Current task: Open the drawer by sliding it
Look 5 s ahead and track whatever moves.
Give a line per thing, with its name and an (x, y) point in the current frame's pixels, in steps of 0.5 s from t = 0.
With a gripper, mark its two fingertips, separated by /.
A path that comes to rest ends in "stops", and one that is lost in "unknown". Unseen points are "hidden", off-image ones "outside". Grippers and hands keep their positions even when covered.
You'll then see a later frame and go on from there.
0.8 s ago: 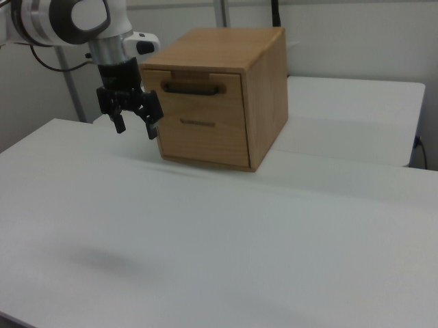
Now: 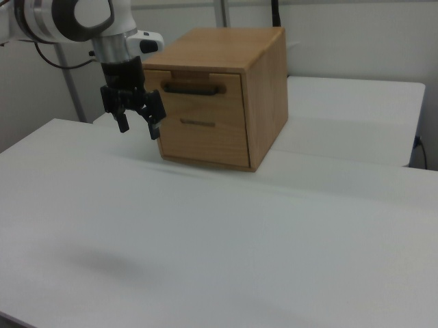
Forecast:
gripper: (156, 138)/(128, 132) (154, 142)/(136, 130) (156, 133)/(156, 114) (167, 122)/(175, 96) (175, 110)/(183, 83) (183, 102)/(186, 84) (188, 98)/(189, 93) (188, 98)/(189, 93) (189, 98)/(191, 91) (193, 95)/(195, 86) (193, 94)/(194, 89)

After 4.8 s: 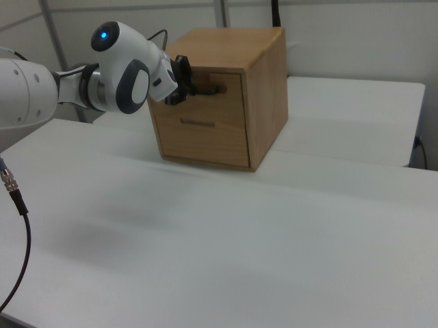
wooden drawer with black handle: (211, 84) (211, 84) (211, 84) (211, 84) (207, 88) (197, 97) (188, 106) (179, 114) stops
gripper: (193, 94)/(194, 89) (193, 95)/(194, 88) (192, 99)/(194, 89) (193, 96)/(194, 90) (188, 100)/(189, 95) (166, 122)/(168, 117) (157, 131)/(160, 127) (154, 125)/(166, 105) (144, 113)/(158, 90) (144, 123)/(144, 106) (145, 133)/(131, 123)

